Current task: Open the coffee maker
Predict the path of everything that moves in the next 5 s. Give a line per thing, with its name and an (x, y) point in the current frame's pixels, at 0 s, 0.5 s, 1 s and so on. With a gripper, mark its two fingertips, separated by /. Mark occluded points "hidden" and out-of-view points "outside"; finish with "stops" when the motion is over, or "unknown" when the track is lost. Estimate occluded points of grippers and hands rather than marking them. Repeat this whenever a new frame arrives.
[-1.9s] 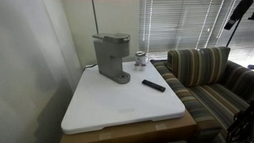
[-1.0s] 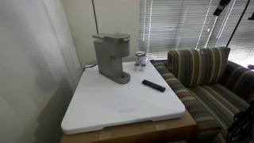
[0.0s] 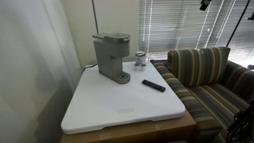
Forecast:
gripper: (203, 5)/(202, 10) outside outside outside/(146, 2) outside/(142, 0) outside outside outside (138, 0)/outside (130, 13)/(126, 12) (124, 15)/(124, 15)

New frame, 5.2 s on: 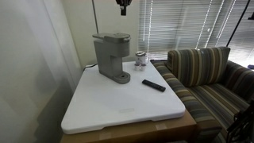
gripper: (124, 16)/(123, 16) (125, 23)/(124, 23) (122, 25)/(122, 25) (120, 23)/(120, 23) (121, 27)/(121, 27) (121, 30)/(121, 30) (121, 35)/(121, 35) (121, 36)/(121, 36) (121, 36)/(121, 36) (121, 36)/(121, 36) (118, 37)/(118, 37)

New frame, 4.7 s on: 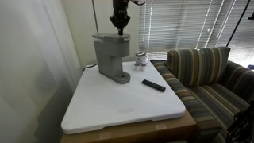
gripper: (121, 36)/(121, 36) (117, 38)/(117, 38) (120, 36)/(120, 37) (127, 35)/(127, 35) (125, 34)/(125, 34) (123, 35)/(123, 35) (122, 35)/(122, 35) (122, 37)/(122, 37) (123, 38)/(123, 38) (125, 38)/(125, 38) (127, 39)/(127, 39)

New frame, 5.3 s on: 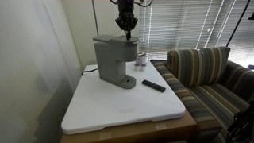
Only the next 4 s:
gripper: (129, 40)/(129, 40) (128, 39)/(128, 39) (128, 39)/(128, 39) (128, 38)/(128, 38) (127, 37)/(127, 37) (126, 33)/(126, 33) (126, 28)/(126, 28) (128, 27)/(124, 27) (130, 26)/(120, 27)

